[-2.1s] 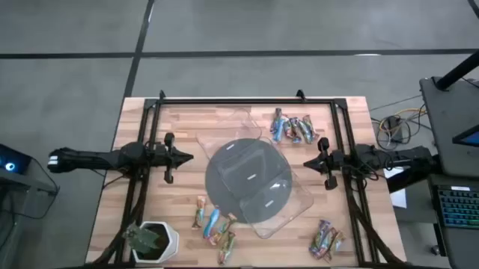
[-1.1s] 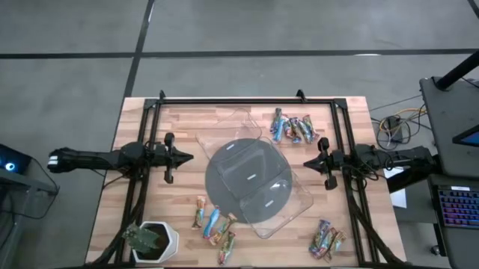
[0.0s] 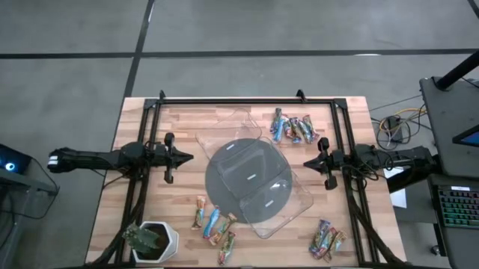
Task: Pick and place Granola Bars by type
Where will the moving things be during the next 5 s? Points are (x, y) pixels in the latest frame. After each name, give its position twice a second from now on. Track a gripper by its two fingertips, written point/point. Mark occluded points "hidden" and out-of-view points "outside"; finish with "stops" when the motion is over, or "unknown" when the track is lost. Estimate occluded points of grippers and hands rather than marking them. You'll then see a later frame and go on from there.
robot's left gripper: (195, 159)/(195, 159) (195, 159)/(195, 159) (195, 159)/(195, 159) (195, 156)/(195, 156) (176, 138)/(176, 138) (163, 113)/(163, 113) (163, 103)/(163, 103) (171, 93)/(171, 93) (175, 99)/(175, 99) (171, 93)/(171, 93) (177, 101)/(177, 101)
robot's right gripper: (303, 164)/(303, 164) (303, 164)/(303, 164) (303, 164)/(303, 164) (306, 161)/(306, 161) (331, 138)/(331, 138) (368, 107)/(368, 107) (353, 93)/(353, 93) (336, 94)/(336, 94) (327, 98)/(327, 98) (322, 96)/(322, 96) (319, 97)/(319, 97)

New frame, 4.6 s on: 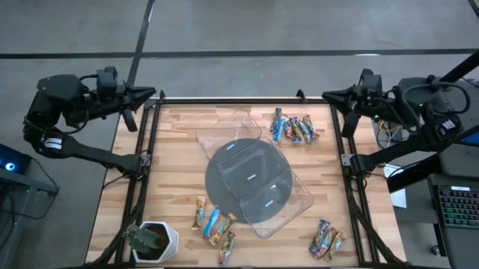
robot's left gripper: (173, 95)/(173, 95) (178, 101)/(178, 101) (182, 102)/(182, 102) (182, 103)/(182, 103) (182, 103)/(182, 103) (181, 104)/(181, 104) stops
robot's right gripper: (321, 95)/(321, 95) (318, 98)/(318, 98) (312, 100)/(312, 100) (323, 89)/(323, 89) (328, 101)/(328, 101) (318, 103)/(327, 100) (313, 101)/(325, 97) (321, 107)/(333, 105) (312, 122)/(322, 119) (309, 130)/(319, 127) (309, 129)/(318, 127)

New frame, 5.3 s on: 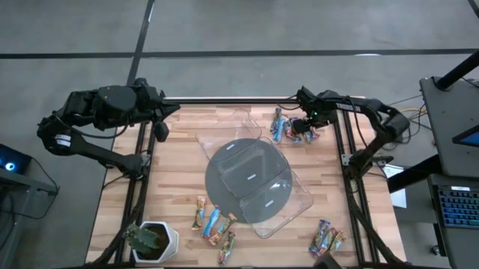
brown and pink granola bar: (311, 127) (311, 127) (311, 127) (311, 127) (311, 128) (312, 128) (312, 128) (311, 126) (299, 114) (287, 103) (257, 111)
robot's right gripper: (306, 131)/(314, 129) (305, 124)/(314, 121) (306, 121)/(315, 119) (302, 120)/(311, 118) (306, 126)/(315, 124) (307, 127)/(313, 125) (308, 127)/(311, 126) (309, 126)/(310, 126) (303, 114)/(304, 114) (282, 103)/(283, 102) (249, 109)/(250, 108)

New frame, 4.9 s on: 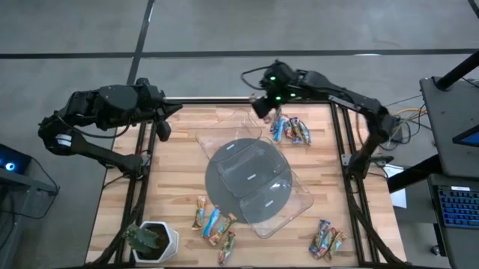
brown and pink granola bar: (260, 109) (243, 120) (241, 126) (242, 131) stops
robot's left gripper: (182, 105)/(182, 105) (182, 105)/(182, 105) (182, 105)/(182, 105) (182, 106)/(182, 106) (182, 106)/(182, 106) (186, 108)/(186, 108) (200, 123)/(200, 123) (211, 151)/(211, 151) (220, 169)/(220, 176) (216, 187)/(216, 195) (216, 193)/(219, 200)
robot's right gripper: (256, 108)/(257, 107) (239, 118)/(240, 118) (240, 120)/(243, 117) (240, 118)/(243, 114) (258, 113)/(258, 111) (280, 119)/(280, 119) (290, 126)/(290, 126) stops

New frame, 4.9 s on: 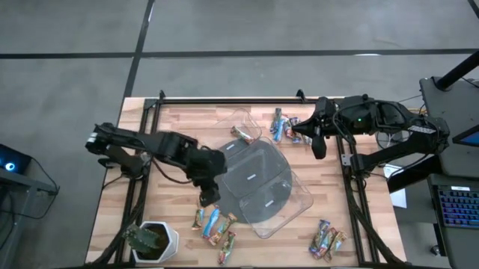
robot's left gripper: (216, 190)/(218, 197) (212, 201)/(217, 207) (210, 209)/(217, 214) (207, 216)/(213, 221) (210, 218)/(216, 223) (215, 221)/(221, 226) (213, 224)/(222, 231) (209, 220)/(219, 227) (207, 216)/(217, 222) stops

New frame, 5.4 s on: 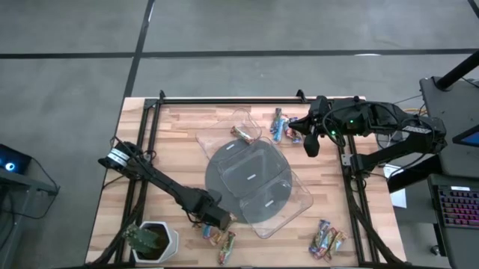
blue granola bar: (211, 222) (212, 224) (216, 185) (221, 145) (223, 130) (227, 137) (229, 142) stops
robot's left gripper: (212, 218)/(215, 220) (215, 220)/(218, 222) (216, 186)/(218, 189) (220, 132)/(223, 134) (226, 123)/(228, 125) (222, 128)/(227, 134) (232, 121)/(235, 123) (219, 97)/(219, 97) (195, 110)/(195, 110) (190, 109)/(190, 109) (191, 108)/(191, 109)
robot's right gripper: (289, 125)/(289, 125) (289, 125)/(289, 125) (289, 125)/(289, 125) (289, 125)/(289, 125) (289, 125)/(289, 125) (289, 125)/(289, 125) (290, 125)/(290, 125) (295, 118)/(295, 118) (297, 105)/(299, 103) (299, 95)/(306, 93) (288, 107)/(299, 104)

